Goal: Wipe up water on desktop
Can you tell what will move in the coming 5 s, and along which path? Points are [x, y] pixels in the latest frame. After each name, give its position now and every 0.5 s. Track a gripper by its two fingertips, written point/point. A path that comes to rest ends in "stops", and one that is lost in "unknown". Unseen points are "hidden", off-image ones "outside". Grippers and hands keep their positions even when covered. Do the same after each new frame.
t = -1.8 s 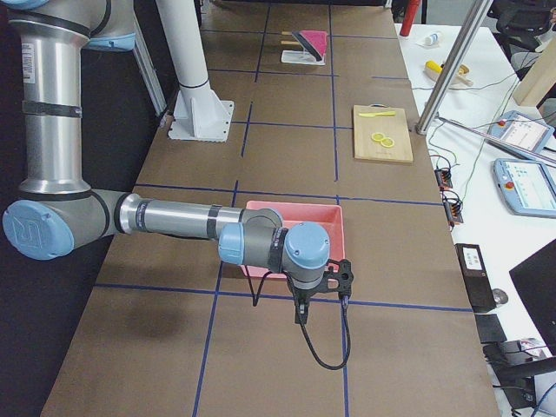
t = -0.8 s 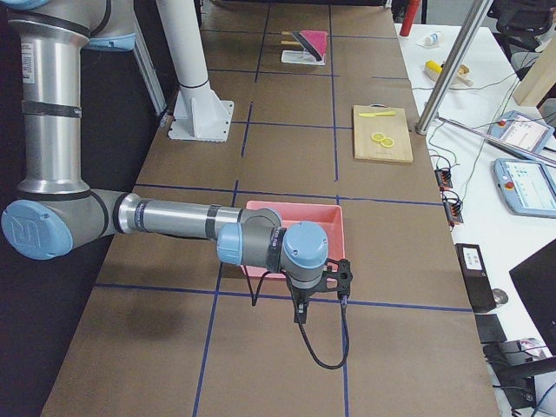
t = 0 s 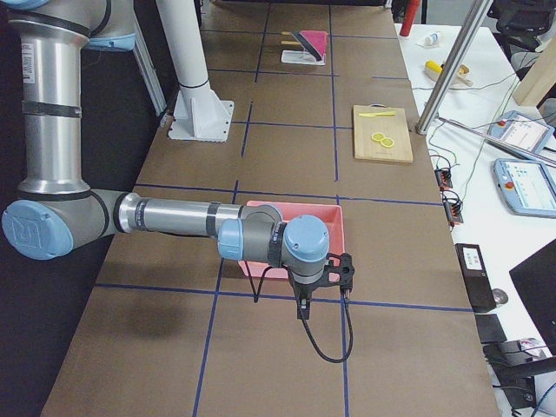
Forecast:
robot's left gripper: outside [315, 12]/[315, 16] [312, 22]/[311, 27] [309, 27]/[308, 32] [309, 29]/[308, 33] [309, 30]/[308, 33] stops
robot's right gripper: [305, 277]/[304, 310] [311, 270]/[311, 303] [313, 266]/[313, 299] [313, 258]/[314, 291] stops

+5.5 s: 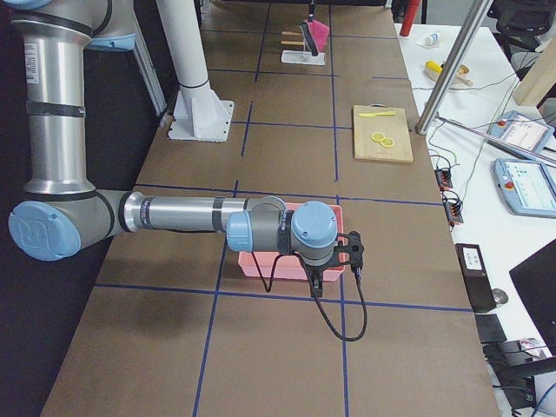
pink and grey cloth: [315, 36] [322, 21] [328, 12] [333, 16] [332, 25] [331, 35] [331, 50] [331, 64] [330, 78] [319, 81] [314, 83]
robot's left gripper: [309, 24]/[309, 24] [314, 8]/[314, 8] outside [328, 2]/[328, 2] [329, 11]/[329, 11] [328, 23]/[328, 23] [330, 39]/[330, 39] [334, 53]/[334, 52] [328, 62]/[328, 62] [318, 64]/[318, 64] [310, 66]/[310, 66]
robot's right gripper: [315, 255]/[316, 287] [321, 241]/[324, 273] [332, 208]/[340, 237] [335, 151]/[342, 177] [333, 110]/[341, 133] [321, 91]/[331, 109] [310, 85]/[321, 102] [303, 76]/[315, 91] [299, 73]/[312, 86] stops

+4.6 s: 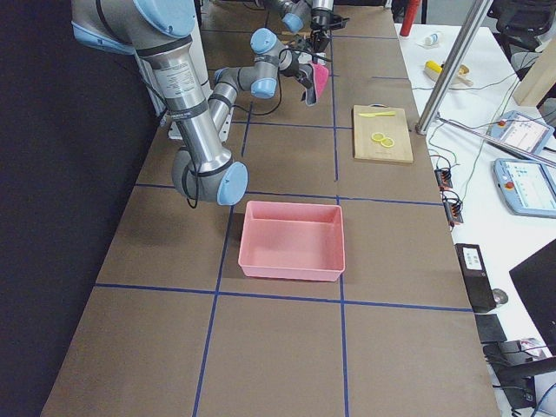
pink and grey cloth: [315, 82] [313, 83] [312, 84] [311, 84] [311, 84] [307, 85] [303, 86] [296, 93] [289, 106] [283, 114] [279, 122]
robot's left gripper: [314, 65]/[315, 65] [310, 67]/[310, 67] [310, 68]/[310, 68] [310, 68]/[310, 68] [310, 68]/[310, 68] [308, 67]/[311, 67] [304, 63]/[316, 62] [317, 49]/[330, 46] [334, 31]/[342, 26] [350, 15]/[354, 14] [351, 9]/[351, 14]
robot's right gripper: [298, 73]/[311, 86] [297, 73]/[310, 86] [296, 71]/[309, 84] [298, 73]/[307, 82] [302, 76]/[302, 76] [302, 75]/[302, 76] [302, 74]/[302, 75] [295, 78]/[295, 78] [286, 93]/[286, 93] [284, 99]/[284, 100] [276, 107]/[277, 107]

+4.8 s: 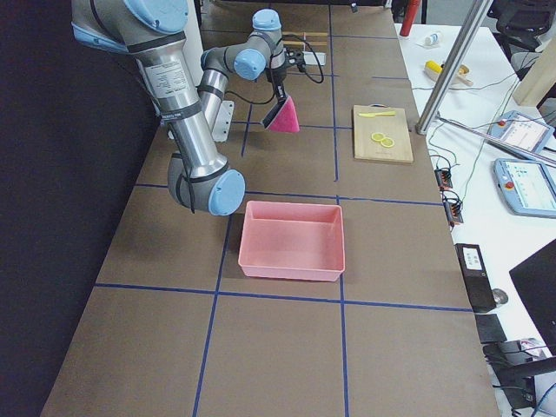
pink and grey cloth: [281, 117] [275, 128] [271, 138] [275, 148] [284, 157] [295, 166] [307, 176] [303, 174] [285, 160] [276, 153] [276, 155]
robot's left gripper: [353, 10]/[355, 13] [347, 5]/[346, 13] outside/[337, 8] outside/[330, 9] outside/[327, 10] stops
robot's right gripper: [281, 103]/[281, 104] [272, 114]/[273, 114] [272, 123]/[272, 123] [276, 136]/[276, 137] [293, 156]/[293, 157] [311, 175]/[311, 175] [326, 180]/[326, 180] [314, 175]/[314, 176] [292, 159]/[292, 160] [267, 149]/[267, 149] [282, 164]/[282, 164]

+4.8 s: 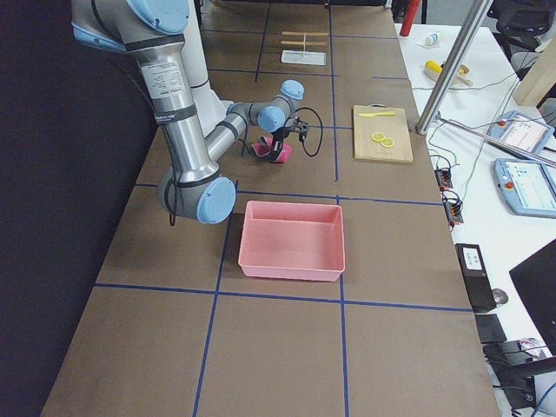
pink and grey cloth: [272, 150] [282, 162] [292, 174] [290, 173] [275, 157] [288, 156] [301, 154] [304, 169] [299, 195] [296, 217] [293, 239]
robot's left gripper: [329, 0]/[326, 10] outside/[322, 7] outside/[316, 2] stops
robot's right gripper: [272, 154]/[272, 155] [297, 179]/[297, 179] [311, 186]/[311, 187] [302, 174]/[302, 175] [279, 151]/[279, 152] [281, 133]/[281, 134] [300, 132]/[300, 133] [305, 151]/[305, 152] [301, 185]/[301, 185] [298, 195]/[299, 198] [302, 185]/[304, 207]

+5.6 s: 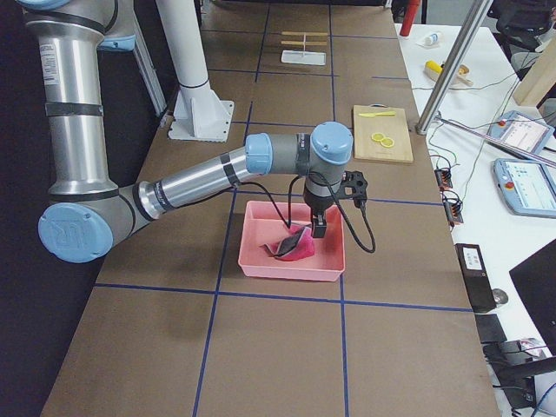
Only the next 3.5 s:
robot's right gripper: [312, 205]/[315, 234] [314, 216]/[316, 246] [313, 257]/[315, 289] [306, 272]/[306, 305] [302, 275]/[301, 307] [302, 276]/[301, 308] [301, 279]/[300, 311] [301, 280]/[299, 312]

